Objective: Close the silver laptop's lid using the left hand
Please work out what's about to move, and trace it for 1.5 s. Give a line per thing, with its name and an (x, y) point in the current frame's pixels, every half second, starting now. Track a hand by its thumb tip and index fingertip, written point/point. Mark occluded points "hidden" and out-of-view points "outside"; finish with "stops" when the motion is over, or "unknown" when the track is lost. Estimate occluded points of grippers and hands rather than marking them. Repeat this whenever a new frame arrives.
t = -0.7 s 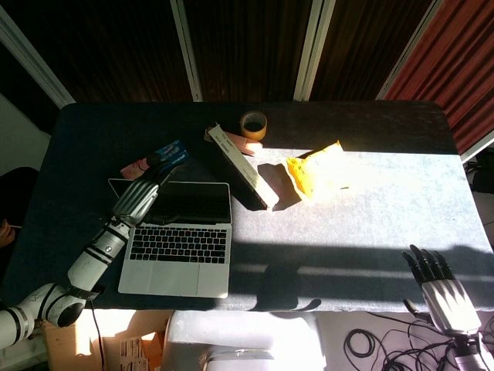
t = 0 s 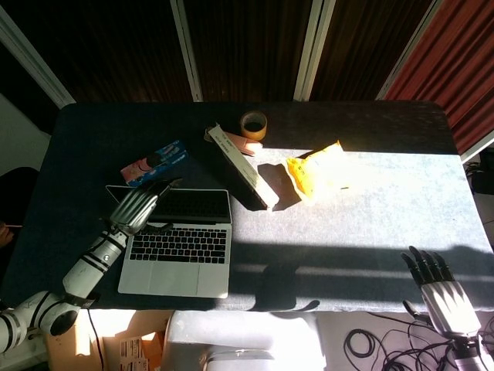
silver laptop: (174, 242) (173, 257) (173, 262) (175, 264)
left robot hand: (172, 226)/(181, 179) (158, 264)/(177, 222) (150, 310)/(176, 273) (150, 327)/(178, 291)

